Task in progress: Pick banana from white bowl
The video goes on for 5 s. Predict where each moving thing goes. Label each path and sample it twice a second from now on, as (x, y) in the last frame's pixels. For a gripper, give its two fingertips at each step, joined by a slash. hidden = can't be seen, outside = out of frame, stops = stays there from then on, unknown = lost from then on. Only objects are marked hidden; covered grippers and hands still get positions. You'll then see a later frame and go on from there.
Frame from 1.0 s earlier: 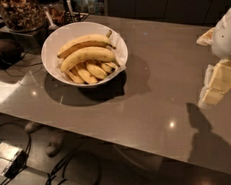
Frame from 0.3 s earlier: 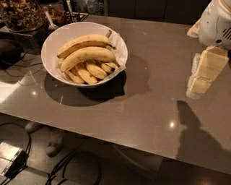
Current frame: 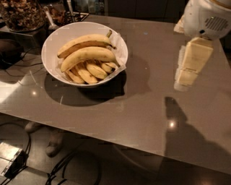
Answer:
robot gripper: (180, 89)/(175, 30) (165, 85)/(158, 27) (157, 81)/(153, 23) (141, 75)/(139, 19) (131, 73)/(131, 20) (122, 75)/(121, 23) (114, 75)/(113, 26) (111, 71)/(110, 31) (108, 66)/(108, 35) (106, 67)/(106, 43) (103, 66)/(103, 48)

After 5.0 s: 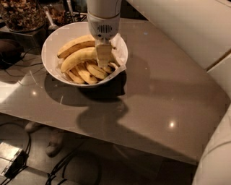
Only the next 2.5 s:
yellow banana: (89, 57) (89, 60) (92, 60) (97, 59) (105, 55) (112, 54)
robot gripper: (103, 66)/(103, 48) (102, 65)/(102, 49) (104, 64)/(104, 48) (108, 62)/(107, 45) (112, 60)/(108, 40) (119, 62)/(114, 40)

